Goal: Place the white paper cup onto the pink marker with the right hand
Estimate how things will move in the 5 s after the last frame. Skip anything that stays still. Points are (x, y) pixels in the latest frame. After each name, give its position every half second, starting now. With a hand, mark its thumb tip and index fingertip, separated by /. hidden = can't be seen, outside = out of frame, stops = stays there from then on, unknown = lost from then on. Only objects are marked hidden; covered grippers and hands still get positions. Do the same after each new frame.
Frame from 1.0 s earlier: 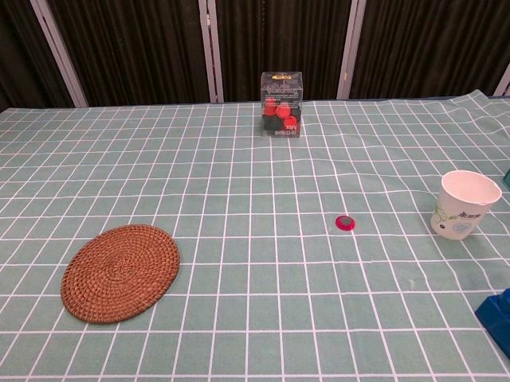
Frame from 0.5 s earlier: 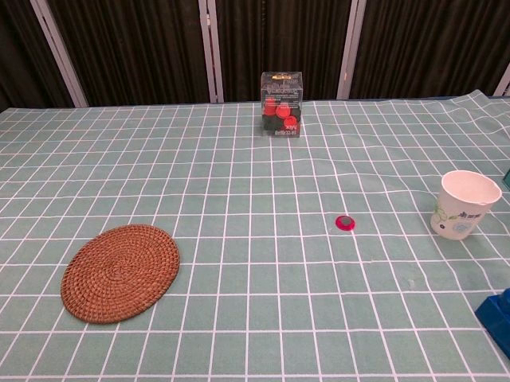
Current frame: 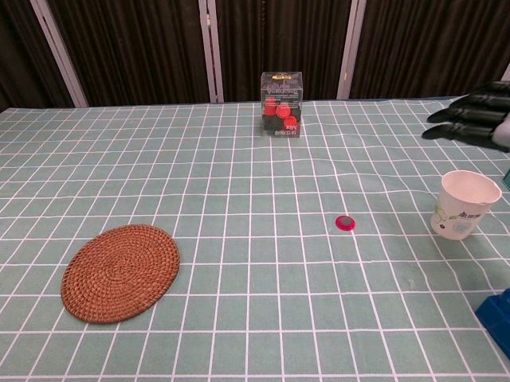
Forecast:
white paper cup: (464, 205) (464, 205) (466, 203) (451, 195) (416, 175) (404, 184) (412, 203) (414, 208) (414, 208) (414, 208) (409, 205)
five-fingered robot hand: (508, 175)/(422, 135) (486, 238)/(381, 201) (483, 227)/(404, 201) (462, 213)/(408, 192) (421, 189)/(381, 163) (406, 197)/(371, 169) (425, 224)/(362, 168) (444, 238)/(355, 190) (426, 237)/(347, 210) (416, 233)/(347, 220) (408, 226)/(356, 206)

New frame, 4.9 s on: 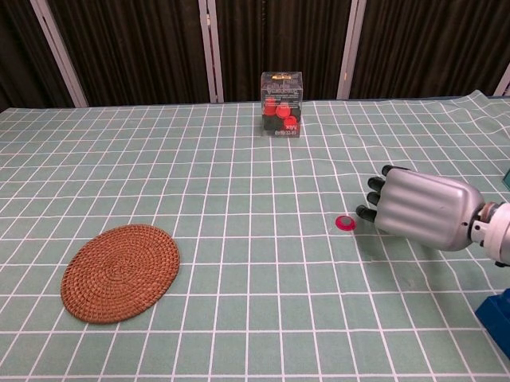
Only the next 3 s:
white paper cup: (413, 207) (392, 196) (351, 176) (343, 183) (347, 192) (351, 203) (351, 203)
blue plastic block: (498, 320) (498, 320) (498, 320) (498, 320) (499, 322) (505, 330) (505, 332)
five-fingered robot hand: (411, 229)/(358, 213) (397, 211)/(348, 177) (344, 185)/(319, 140) (336, 194)/(312, 141) (338, 211)/(310, 148) (358, 216)/(326, 147) (396, 181)/(359, 101)

